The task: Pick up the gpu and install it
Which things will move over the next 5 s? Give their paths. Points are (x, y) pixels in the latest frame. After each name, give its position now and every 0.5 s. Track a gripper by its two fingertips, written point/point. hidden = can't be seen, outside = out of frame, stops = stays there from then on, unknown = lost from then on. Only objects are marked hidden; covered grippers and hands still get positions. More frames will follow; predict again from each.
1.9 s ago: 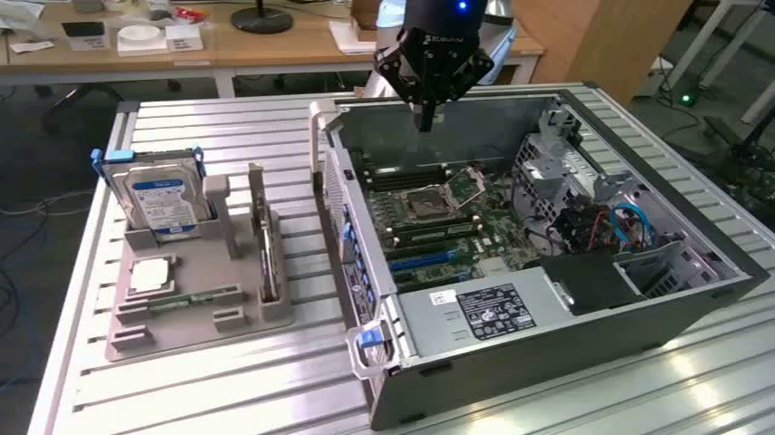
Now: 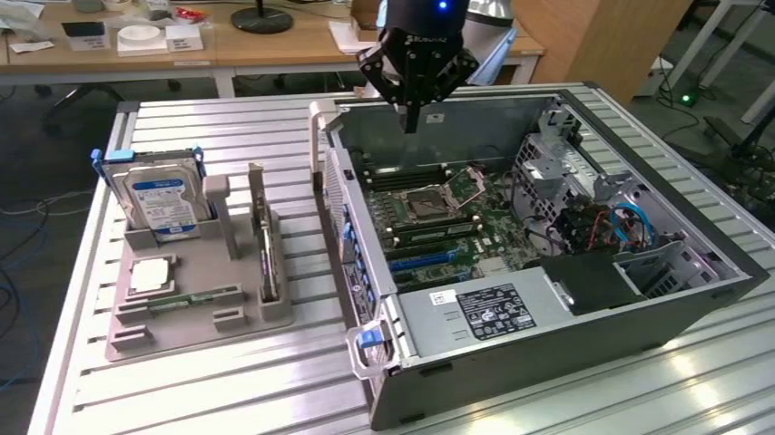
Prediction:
gripper: (406, 129)/(406, 129) (399, 130)/(399, 130) (392, 130)/(391, 130) (384, 131)/(384, 131) (378, 132)/(378, 132) (371, 132)/(371, 132) (364, 133)/(364, 133) (357, 134)/(357, 134) (350, 134)/(350, 134) (342, 135)/(342, 135) (335, 136)/(335, 136)

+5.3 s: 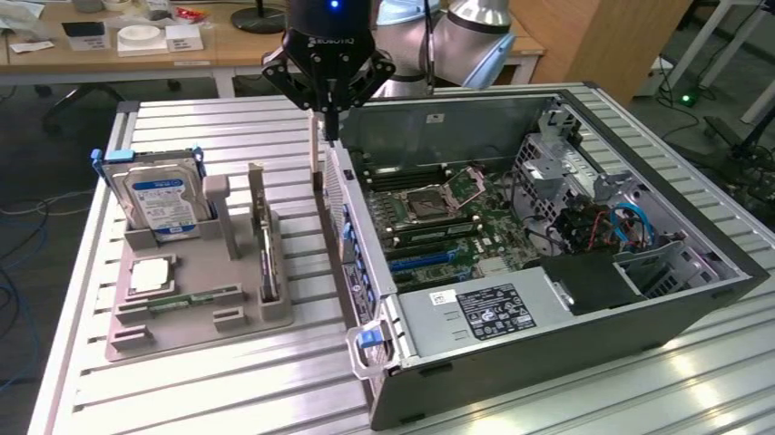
gripper: (331, 136)/(331, 136) (324, 137)/(324, 137) (318, 138)/(318, 138) (312, 138)/(312, 138) (306, 139)/(305, 139) (299, 140)/(298, 140) (291, 140)/(291, 140) (283, 141)/(283, 141) (275, 142)/(275, 142) (267, 143)/(266, 143) (258, 144)/(258, 144)

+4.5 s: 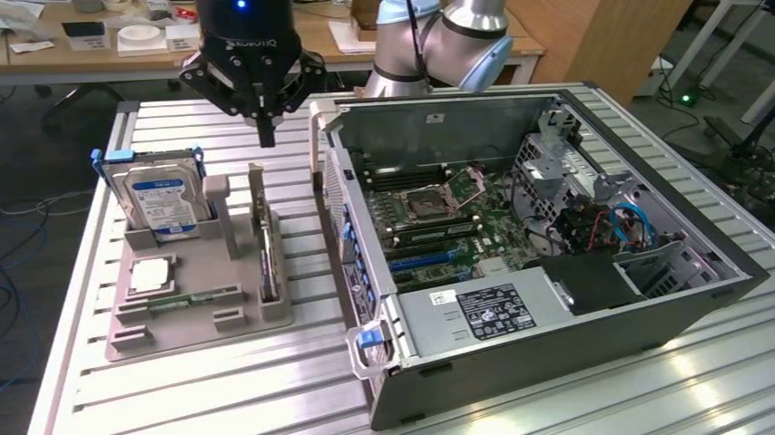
gripper: (267, 143)/(266, 143) (258, 144)/(258, 144) (250, 144)/(250, 144) (242, 145)/(242, 145) (235, 146)/(235, 146) (234, 146)/(234, 146) (234, 146)/(234, 146) (235, 146)/(233, 146) (238, 146)/(230, 147) (236, 148)/(229, 149) (240, 152)/(225, 153)

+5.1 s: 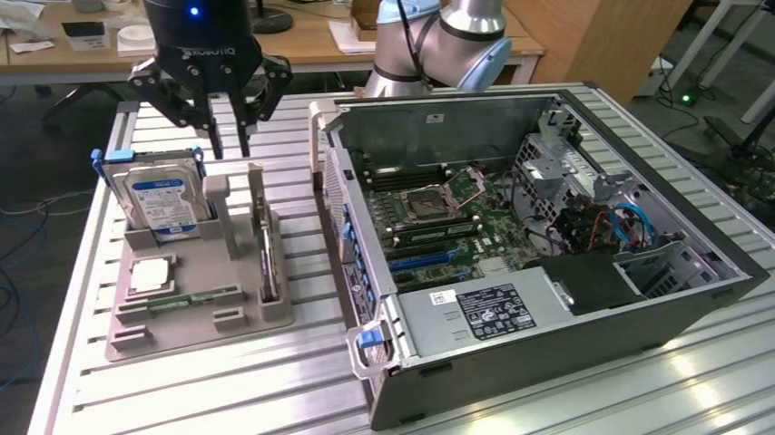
gripper: (240, 153)/(225, 154) (247, 156)/(220, 158) (250, 163)/(222, 165) (253, 169)/(222, 172) (261, 173)/(216, 178) (263, 179)/(218, 185) (264, 187)/(220, 193) (265, 196)/(221, 202) (269, 202)/(226, 208) (272, 207)/(230, 214) (273, 213)/(231, 219)

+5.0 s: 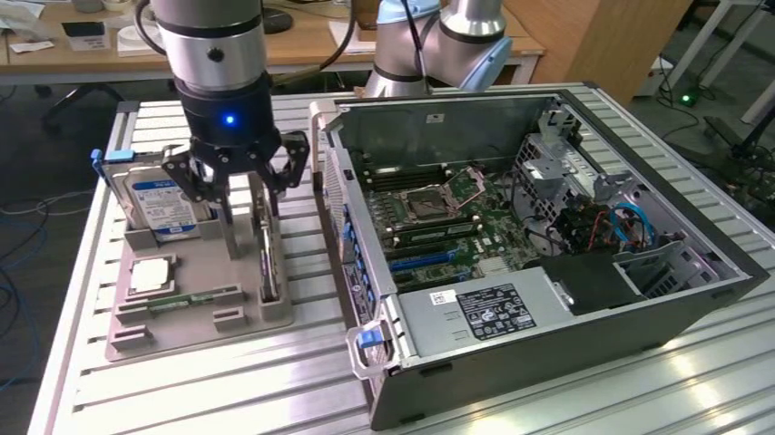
gripper: (273, 213)/(231, 219) (274, 218)/(233, 225) (277, 223)/(237, 229) (279, 228)/(239, 234) (280, 232)/(241, 239) (281, 236)/(243, 242) (282, 239)/(244, 246) (282, 240)/(245, 246) (282, 244)/(246, 250) (283, 249)/(247, 254) (284, 253)/(248, 258)

